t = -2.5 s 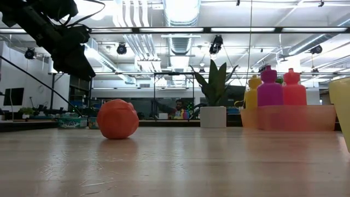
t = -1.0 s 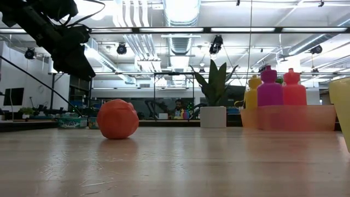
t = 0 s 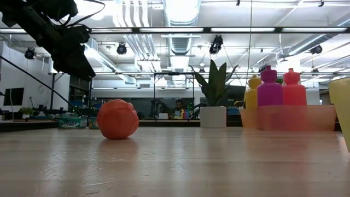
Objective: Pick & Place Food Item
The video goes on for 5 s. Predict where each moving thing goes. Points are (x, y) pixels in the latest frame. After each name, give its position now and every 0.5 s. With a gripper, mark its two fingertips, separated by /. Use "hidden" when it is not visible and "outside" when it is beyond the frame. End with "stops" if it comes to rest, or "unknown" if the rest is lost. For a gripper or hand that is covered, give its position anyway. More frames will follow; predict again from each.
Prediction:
robot's right gripper: outside outside outside outside outside outside outside outside/(202, 2) (150, 5)/(149, 17) (127, 40)/(128, 49) (115, 60)/(116, 68)

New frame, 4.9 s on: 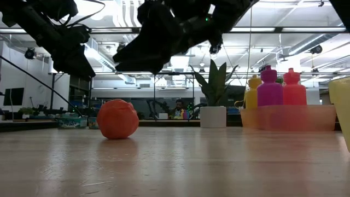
round orange toy fruit: (118, 119) (118, 119) (118, 119) (118, 119) (119, 119) (118, 119) (121, 118) (121, 118) (124, 113) (145, 85) (216, 46)
robot's right gripper: (116, 56)/(118, 66) (113, 74)/(114, 80) (118, 101)/(118, 104) (121, 108)/(121, 112) (122, 105)/(122, 111) (120, 96)/(122, 106) (125, 108)/(125, 116) (125, 109)/(125, 115) (125, 108)/(126, 114) (144, 73)/(145, 84) (215, 36)/(213, 52)

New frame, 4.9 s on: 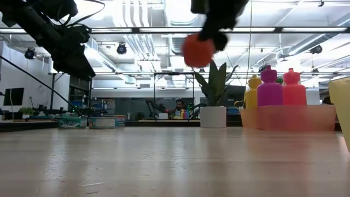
round orange toy fruit: (198, 50) (285, 27) (349, 8) hidden hidden hidden hidden hidden hidden hidden hidden
robot's right gripper: (199, 40)/(197, 56) (292, 13)/(283, 36) outside outside outside outside outside outside outside/(309, 10) outside outside/(229, 3)

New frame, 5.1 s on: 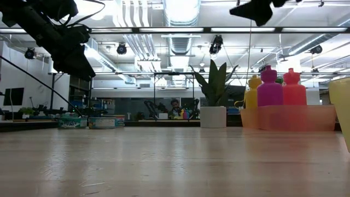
robot's left gripper: (91, 80)/(95, 76) (91, 80)/(95, 76) (91, 80)/(95, 76) (91, 80)/(95, 76) (91, 81)/(97, 72) (112, 52)/(116, 40) (102, 82)/(113, 80) (99, 110)/(111, 111) (99, 111)/(111, 115) (97, 119)/(110, 121) (103, 120)/(115, 119)
robot's right gripper: outside/(230, 11) (271, 5)/(258, 30) (282, 10)/(268, 38) (281, 14)/(267, 41) stops

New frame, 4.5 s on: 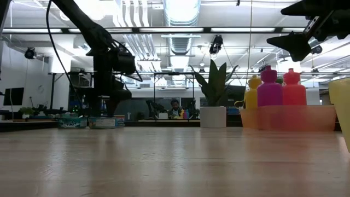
teal can with white label: (102, 123) (100, 125) (97, 127) (103, 129) (140, 129) (168, 129) (157, 127) stops
robot's left gripper: (97, 119)/(110, 121) (103, 120)/(115, 119) (101, 120)/(110, 119) (89, 122)/(108, 113) (127, 128)/(155, 114) (157, 127)/(180, 121) (149, 113)/(169, 107) (133, 74)/(152, 62) (134, 74)/(152, 62) (126, 77)/(143, 67) (126, 78)/(144, 69)

